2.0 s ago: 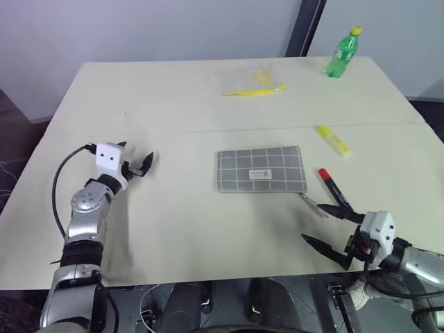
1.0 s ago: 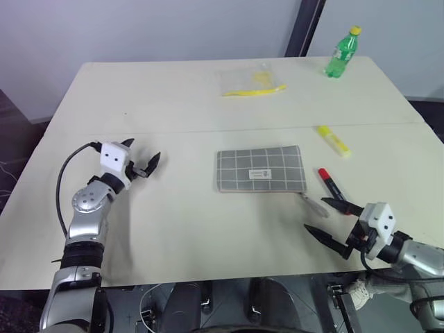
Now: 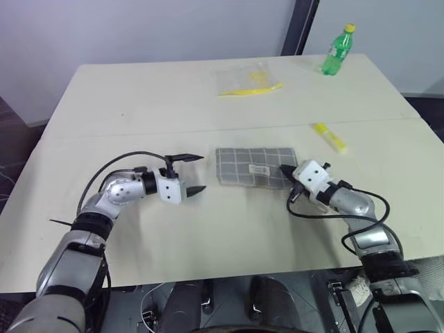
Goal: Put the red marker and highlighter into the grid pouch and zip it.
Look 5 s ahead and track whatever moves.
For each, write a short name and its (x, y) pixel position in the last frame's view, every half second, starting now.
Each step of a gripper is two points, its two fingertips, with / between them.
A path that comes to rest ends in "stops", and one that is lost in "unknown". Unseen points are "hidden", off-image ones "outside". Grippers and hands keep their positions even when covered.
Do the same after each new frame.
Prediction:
gray grid pouch: (257, 167) (257, 168) (256, 166) (243, 156) (242, 155) (245, 155) (250, 155) (249, 153) (243, 152) stops
red-capped black marker: (332, 189) (332, 189) (332, 189) (328, 186) (328, 186) (328, 186) (328, 186) (328, 186) (328, 186) (328, 186) (305, 190)
left gripper: (205, 157)/(207, 187) (229, 153)/(228, 182) (232, 165)/(230, 169) (218, 162)/(215, 167) (217, 162)/(215, 168) (221, 162)/(218, 169) (226, 162)/(223, 168) (225, 161)/(223, 167) (219, 161)/(217, 167) stops
right gripper: (280, 165)/(279, 168) (280, 167)/(279, 170) (277, 169)/(274, 175) (306, 163)/(282, 182) (287, 174)/(273, 182) (241, 176)/(239, 179) (228, 181)/(221, 185) (260, 176)/(245, 198) (321, 164)/(291, 176) (336, 195)/(318, 193) (309, 194)/(302, 198)

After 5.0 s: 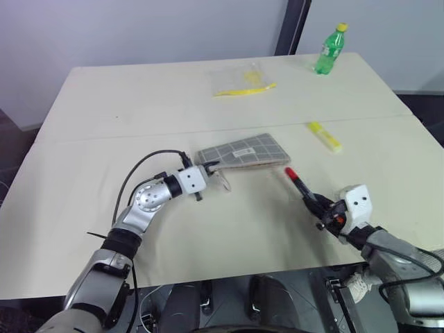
gray grid pouch: (243, 152) (247, 154) (255, 159) (254, 159) (254, 160) (250, 156) (253, 157) (253, 158) (254, 158) (257, 159) (260, 164)
red-capped black marker: (305, 190) (288, 182) (274, 177) (270, 170) (266, 164) (261, 161) (264, 162) (265, 163) (267, 164) (267, 164) hidden
yellow highlighter: (325, 137) (325, 137) (325, 137) (325, 137) (325, 137) (322, 135) (322, 135) (316, 134) (295, 157) (289, 185) (279, 173)
left gripper: (220, 162)/(218, 167) (224, 162)/(222, 169) (231, 165)/(229, 171) (229, 163)/(227, 169) (227, 161)/(225, 167) (223, 161)/(221, 166) (227, 162)/(225, 167) (227, 163)/(225, 169) (229, 163)/(227, 169) (232, 165)/(230, 171) (240, 171)/(238, 177)
right gripper: (309, 194)/(302, 198) (294, 183)/(289, 189) (279, 176)/(276, 184) (280, 169)/(273, 189) (296, 151)/(278, 184) (358, 144)/(327, 153) (334, 134)/(315, 143) (325, 147)/(316, 152) (313, 171)/(303, 181) (308, 192)/(301, 202) (290, 169)/(288, 182)

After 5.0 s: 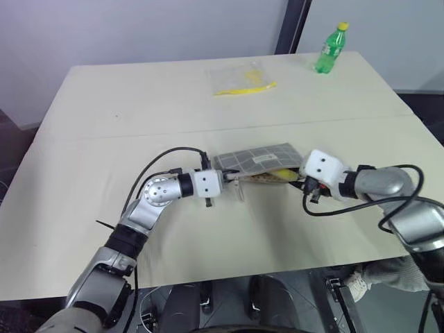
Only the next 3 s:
gray grid pouch: (260, 164) (264, 169) (268, 169) (275, 169) (274, 169) (268, 170) (259, 171)
yellow highlighter: (279, 173) (267, 171) hidden hidden hidden hidden hidden
left gripper: (240, 171)/(238, 177) (240, 171)/(238, 177) (241, 170)/(239, 176) (250, 170)/(247, 176) (250, 171)/(247, 177) (241, 170)/(238, 179) (230, 169)/(228, 181)
right gripper: (290, 169)/(288, 182) (272, 158)/(269, 182) (298, 178)/(284, 209) (257, 181)/(237, 193) (238, 183)/(234, 189) (273, 189)/(269, 193) (316, 193)/(311, 197)

